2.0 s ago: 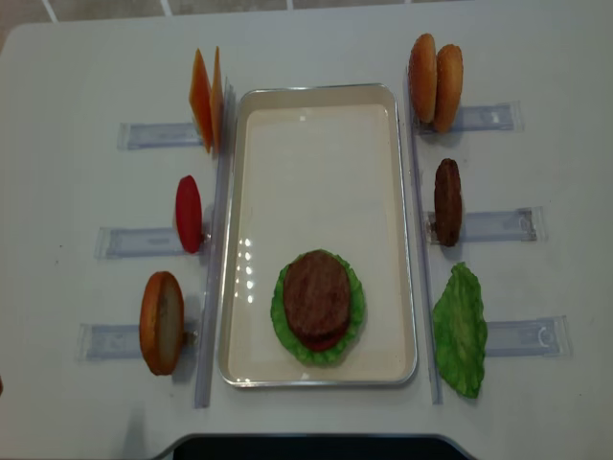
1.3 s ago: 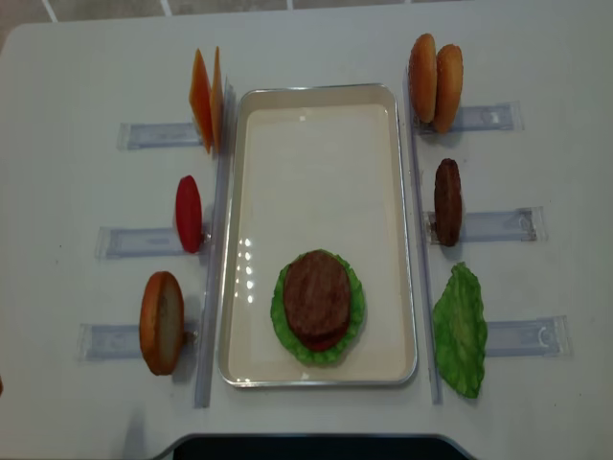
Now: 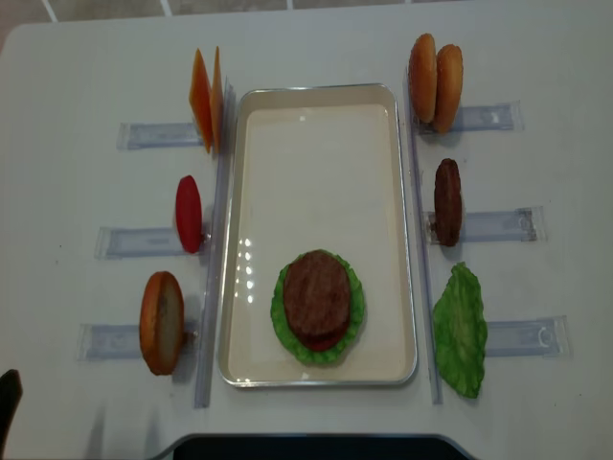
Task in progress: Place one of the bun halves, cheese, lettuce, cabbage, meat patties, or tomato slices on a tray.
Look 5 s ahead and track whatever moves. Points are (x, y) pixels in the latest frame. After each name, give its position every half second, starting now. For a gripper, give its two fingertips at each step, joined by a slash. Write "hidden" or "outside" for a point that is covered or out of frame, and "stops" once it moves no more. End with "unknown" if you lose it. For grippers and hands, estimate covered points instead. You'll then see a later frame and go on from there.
black robot gripper: outside outside (7, 253)/(55, 233) (32, 111)/(96, 111) (89, 27)/(143, 26) (125, 44)/(177, 43) (162, 60)/(211, 60) (196, 76)/(243, 77) (199, 89)/(245, 88) (196, 83)/(241, 84) (202, 100)/(245, 103)

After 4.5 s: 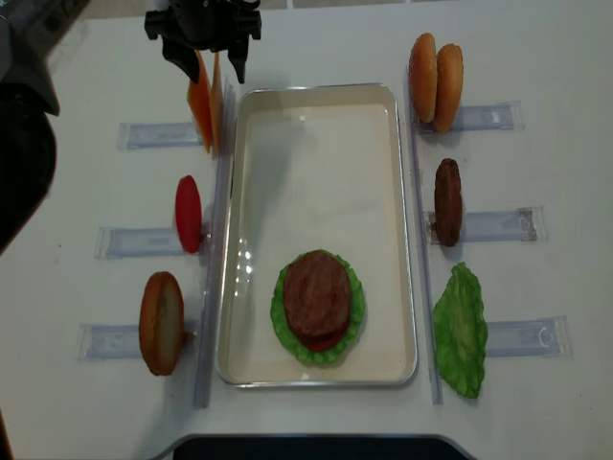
orange cheese slice: (216, 100) (216, 100) (216, 100) (216, 101) (213, 102) (213, 95) (213, 79) (215, 62) (221, 60) (252, 132) (278, 188)
black robot gripper: (196, 82)/(241, 83) (202, 100)/(245, 104) (206, 104)/(236, 108) (209, 108)/(227, 113) (209, 109)/(220, 114) (207, 101)/(219, 106) (206, 81)/(218, 88) (208, 67)/(220, 72) (215, 68)/(226, 72) (246, 149)/(257, 152) (273, 210)/(282, 212)

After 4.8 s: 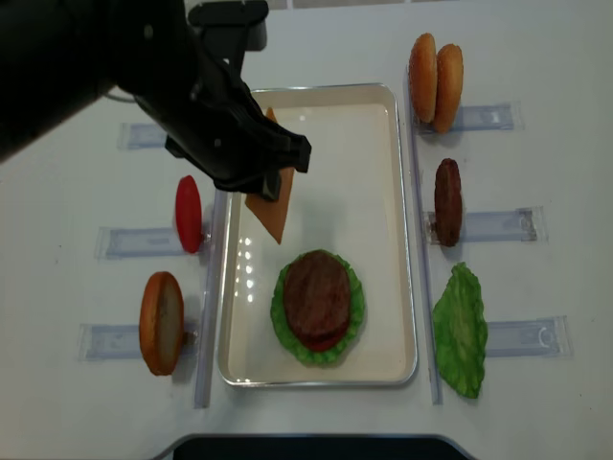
orange cheese slice: (270, 175) (289, 207) (308, 239) (318, 264) (316, 280) stops
black robot gripper: (265, 197)/(275, 199) (284, 230)/(294, 230) (303, 263)/(312, 261) (313, 287)/(322, 285) (311, 301)/(319, 300) (317, 298)/(325, 296) stops

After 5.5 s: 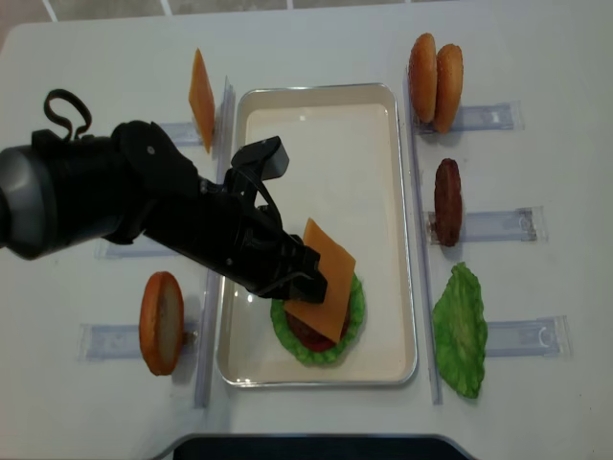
orange cheese slice: (320, 280) (318, 281) (316, 282) (313, 285) (310, 290) (309, 296) stops
black robot gripper: (316, 300)/(324, 298) (311, 302)/(325, 299) (307, 303)/(325, 301) (300, 306)/(322, 303) (289, 311)/(313, 309) (274, 311)/(297, 309) (261, 296)/(283, 295) (233, 260)/(256, 262) (205, 214)/(232, 221) (179, 188)/(215, 196) (121, 165)/(163, 167)

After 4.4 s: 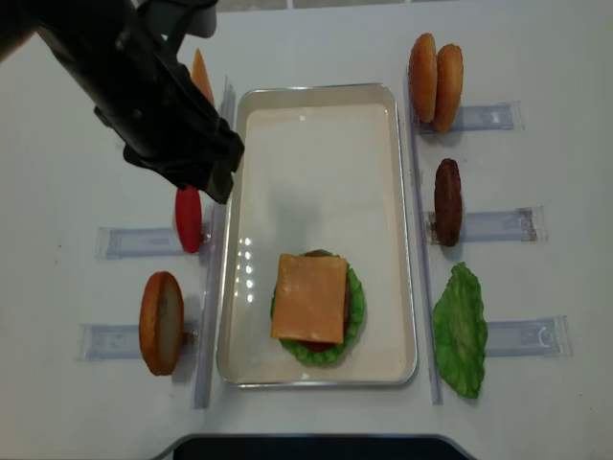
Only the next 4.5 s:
black robot gripper: (191, 194)/(224, 202) (134, 167)/(176, 171) (71, 156)/(112, 151) (52, 157)/(92, 151) (38, 158)/(80, 150) outside outside outside outside outside

